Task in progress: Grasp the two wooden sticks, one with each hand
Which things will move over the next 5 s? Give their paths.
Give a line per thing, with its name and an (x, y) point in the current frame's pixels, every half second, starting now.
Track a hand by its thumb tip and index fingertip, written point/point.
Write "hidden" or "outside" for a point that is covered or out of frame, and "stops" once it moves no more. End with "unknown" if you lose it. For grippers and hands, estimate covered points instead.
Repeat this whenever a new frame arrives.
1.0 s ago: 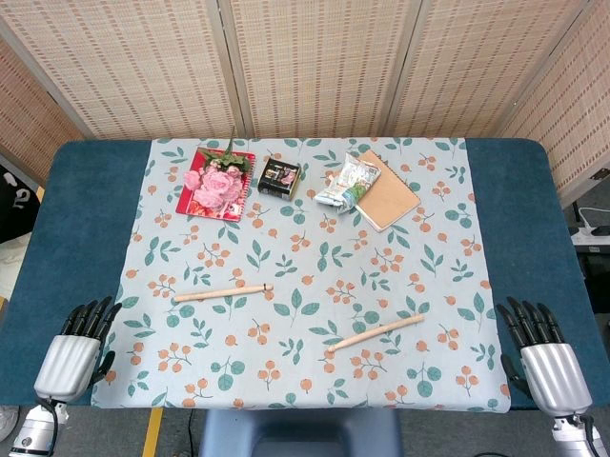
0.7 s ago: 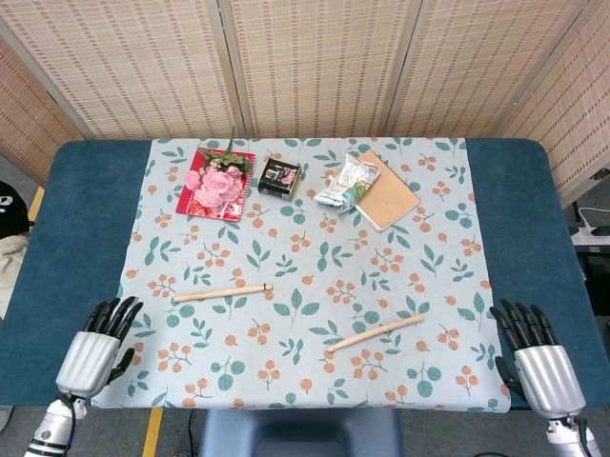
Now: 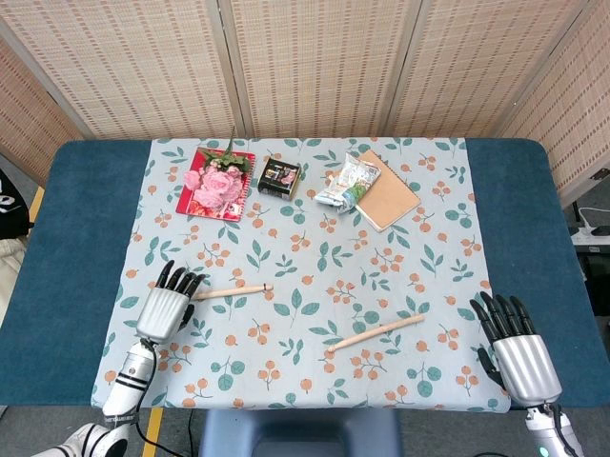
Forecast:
wooden drumstick with dark mark: (223, 293) (223, 293) (221, 293) (215, 292) (208, 293) (203, 292) (202, 291) (195, 284) (195, 277) (241, 290) (264, 313)
plain wooden drumstick: (376, 332) (376, 332) (376, 332) (376, 332) (376, 332) (376, 332) (376, 332) (373, 328) (362, 321) (330, 309) (315, 308)
left robot hand: (192, 306)/(203, 275) (197, 305)/(209, 281) (198, 304)/(208, 285) (192, 303)/(201, 285) (184, 303)/(190, 286) (178, 301)/(183, 285) (177, 301)/(182, 285) (172, 295)/(176, 278) (178, 292)/(181, 277) (223, 307)/(227, 290) (242, 328)/(247, 312)
right robot hand: (480, 348)/(472, 300) (479, 345)/(470, 296) (479, 345)/(469, 297) (456, 342)/(446, 301) (406, 335)/(398, 310) (394, 336)/(387, 314) (393, 336)/(387, 314) (392, 332)/(387, 310) (385, 324)/(380, 308) (352, 312)/(347, 296) (337, 312)/(333, 296)

